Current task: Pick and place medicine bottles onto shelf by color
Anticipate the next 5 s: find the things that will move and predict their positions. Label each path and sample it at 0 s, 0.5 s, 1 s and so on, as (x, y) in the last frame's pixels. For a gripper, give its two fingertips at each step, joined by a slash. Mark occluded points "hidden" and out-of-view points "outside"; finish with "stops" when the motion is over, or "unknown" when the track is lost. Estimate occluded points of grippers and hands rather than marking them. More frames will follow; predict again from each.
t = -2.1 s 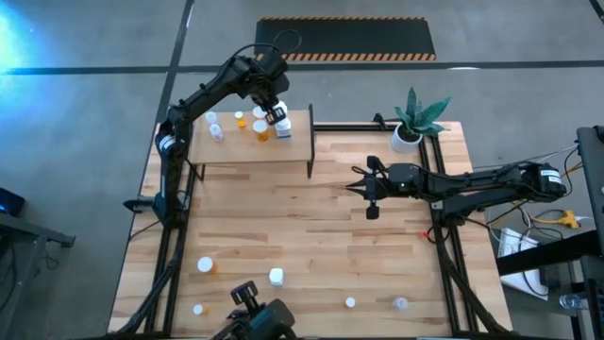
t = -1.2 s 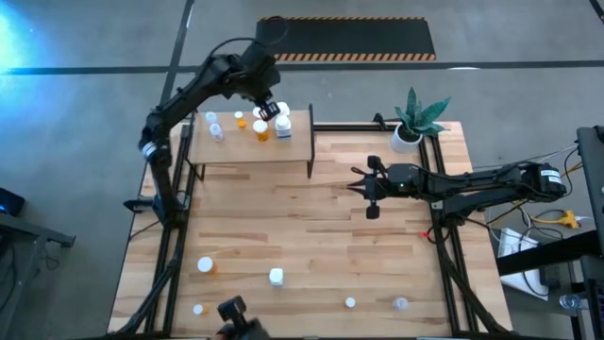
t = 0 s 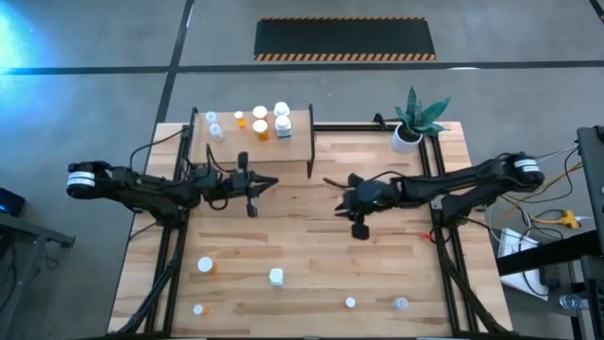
robot's left gripper: (278, 179)/(278, 179) (275, 183)/(275, 183) (274, 184)/(274, 184) (275, 190)/(275, 190) (274, 193)/(274, 193) (274, 192)/(274, 192) (269, 189)/(269, 189) (264, 182)/(264, 182) stops
robot's right gripper: (335, 214)/(335, 210) (337, 242)/(334, 226) (359, 278)/(353, 261) (357, 304)/(351, 289) (352, 312)/(346, 298) (350, 309)/(347, 301) (333, 277)/(330, 270) (300, 215)/(299, 209) (282, 197)/(281, 191) stops

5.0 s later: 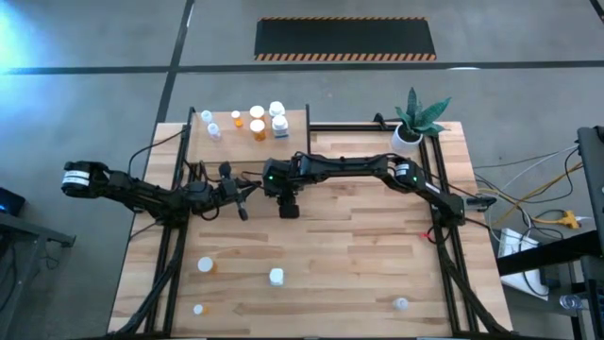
robot's left gripper: (262, 182)/(262, 182) (262, 182)/(262, 182) (262, 183)/(262, 183) (262, 183)/(262, 183) (262, 183)/(262, 183) (262, 183)/(262, 183) (262, 184)/(262, 184) (267, 184)/(267, 184) (275, 188)/(277, 194) (276, 188)/(282, 199) (279, 188)/(286, 199)
robot's right gripper: (279, 198)/(278, 191) (279, 199)/(278, 192) (279, 201)/(279, 193) (278, 205)/(278, 197) (277, 198)/(277, 190) (294, 196)/(293, 187) (322, 190)/(322, 189) (329, 189)/(329, 188) (330, 181)/(333, 170) (335, 177)/(337, 168) (338, 179)/(339, 172)

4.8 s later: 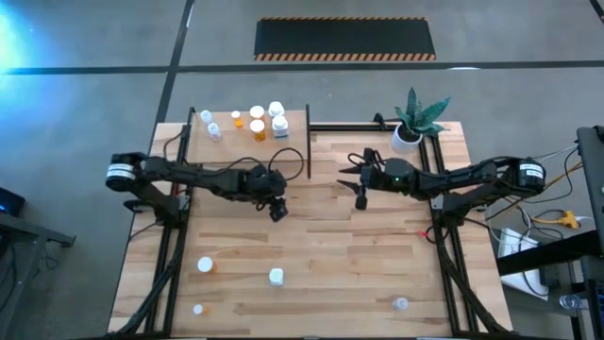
robot's left gripper: (279, 188)/(286, 199) (278, 189)/(284, 200) (279, 192)/(283, 197) (263, 174)/(267, 179) (236, 135)/(241, 139) (234, 126)/(239, 129) (233, 123)/(239, 127) (232, 121)/(240, 126) (224, 117)/(234, 123) (238, 135)/(243, 142) (269, 196)/(269, 198)
robot's right gripper: (337, 179)/(339, 171) (338, 179)/(339, 172) (338, 178)/(339, 172) (338, 178)/(339, 172) (338, 178)/(339, 172) (338, 178)/(339, 172) (338, 178)/(339, 172) (338, 178)/(339, 172) (338, 179)/(339, 173) (334, 174)/(335, 168) (330, 183)/(330, 183)

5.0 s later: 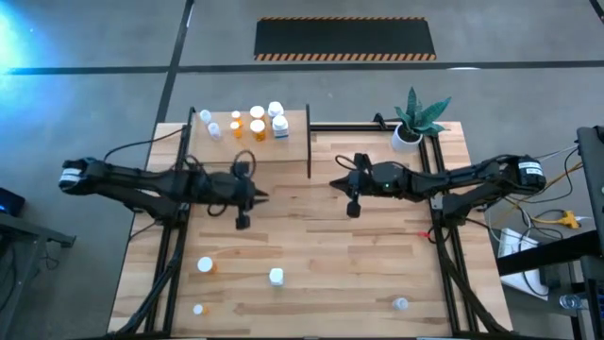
square white medicine bottle: (277, 277) (277, 277) (277, 277) (277, 277) hidden hidden hidden hidden (281, 197) (284, 139) (283, 141)
robot's left gripper: (269, 196)/(269, 198) (276, 237)/(276, 237) (282, 268)/(288, 270) (268, 271)/(285, 272) (268, 270)/(285, 270) (269, 274)/(286, 274) (269, 278)/(283, 279) (260, 259)/(269, 263) (273, 182)/(276, 192) (279, 134)/(279, 144) (277, 135)/(277, 145)
robot's right gripper: (330, 183)/(330, 183) (338, 188)/(338, 188) (349, 188)/(349, 188) stops

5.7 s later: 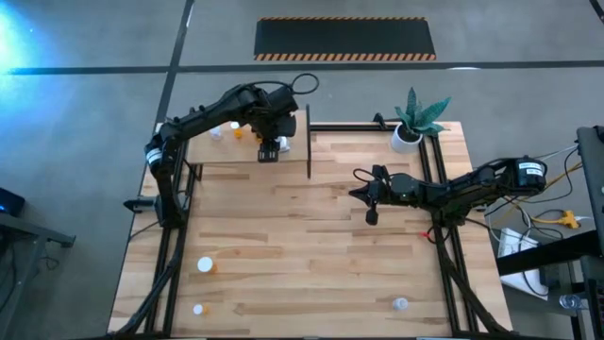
large orange pill bottle: (208, 265) (208, 265) (208, 265) (208, 265) (208, 265) (208, 265) (208, 265) hidden hidden hidden (257, 179)
robot's left gripper: (277, 135)/(276, 147) (277, 133)/(277, 147) (276, 123)/(277, 140) (274, 114)/(275, 132) (269, 167)/(270, 178) (240, 239)/(240, 240) (206, 259)/(218, 267) (198, 261)/(213, 269) (202, 263)/(215, 270) (211, 261)/(220, 268) (250, 190)/(257, 199)

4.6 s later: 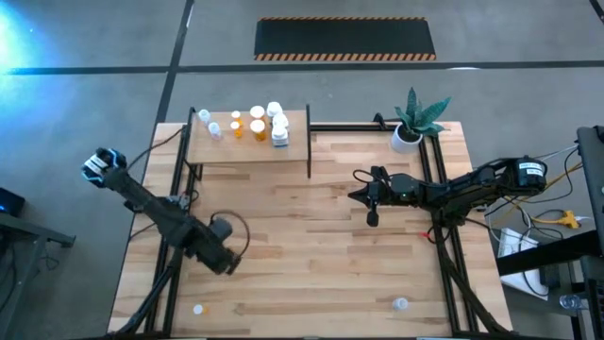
large orange pill bottle: hidden (257, 179) (264, 151) (259, 144) stops
robot's left gripper: (220, 253)/(229, 260) (249, 175)/(256, 184) (258, 141)/(263, 152) (255, 135)/(260, 146) (254, 137)/(258, 148) (254, 135)/(260, 148) (254, 128)/(260, 142) (264, 158)/(267, 171) (244, 258)/(244, 259) (208, 307)/(210, 308) (196, 310)/(209, 316)

